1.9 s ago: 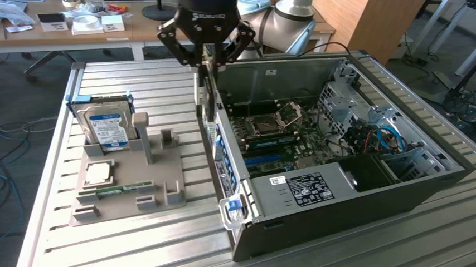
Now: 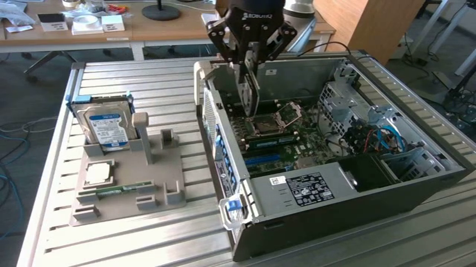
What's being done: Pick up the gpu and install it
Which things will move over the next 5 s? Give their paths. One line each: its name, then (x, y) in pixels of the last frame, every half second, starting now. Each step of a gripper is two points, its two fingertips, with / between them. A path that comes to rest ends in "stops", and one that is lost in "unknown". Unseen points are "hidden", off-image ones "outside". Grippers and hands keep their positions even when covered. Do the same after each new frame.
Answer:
graphics card: (248, 85) (256, 84) (265, 83) (273, 82) (281, 81) (290, 80) (299, 79) (308, 78) (320, 76) (331, 75) (336, 74)
gripper: (250, 81)/(241, 82) (259, 81)/(250, 81) (267, 80)/(258, 80) (276, 79)/(267, 79) (285, 78)/(276, 78) (293, 77)/(284, 78) (302, 76)/(294, 77) (313, 75)/(305, 76) (323, 74)/(315, 75) (335, 73)/(327, 73) (341, 72)/(333, 73)

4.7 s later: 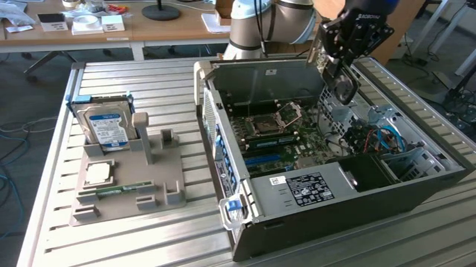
graphics card: (335, 74) (337, 74) (340, 73) (345, 72) stops
gripper: (339, 73)/(331, 73) (341, 72)/(333, 73) (347, 72)/(339, 72) (352, 71)/(345, 72) stops

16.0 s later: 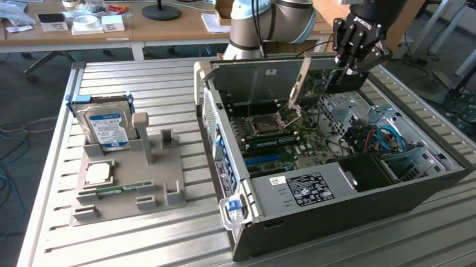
graphics card: (329, 81) (327, 81) (325, 82) (323, 82) (320, 83) (317, 83) (312, 85) (309, 86) (308, 87) (306, 90) (304, 94)
gripper: (336, 77)/(341, 82) (335, 77)/(339, 83) (334, 78)/(338, 83) (330, 78)/(335, 84) (327, 79)/(331, 84) (324, 79)/(329, 85) (320, 81)/(324, 86) (317, 83)/(321, 88) (316, 83)/(320, 88) (314, 86)/(318, 91) (312, 89)/(316, 95)

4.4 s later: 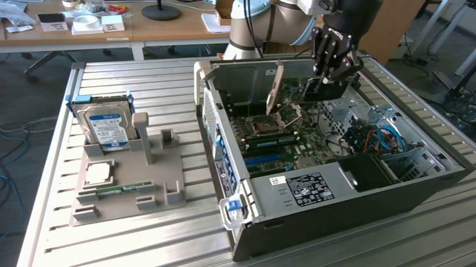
graphics card: (306, 90) (305, 93) (303, 95) (302, 96) (301, 98) (300, 101) (299, 104) stops
gripper: (315, 85)/(319, 91) (313, 89)/(316, 94) (311, 91)/(315, 96) (310, 92)/(314, 98) (309, 94)/(312, 99) (307, 96)/(311, 102) (306, 100)/(309, 105) stops

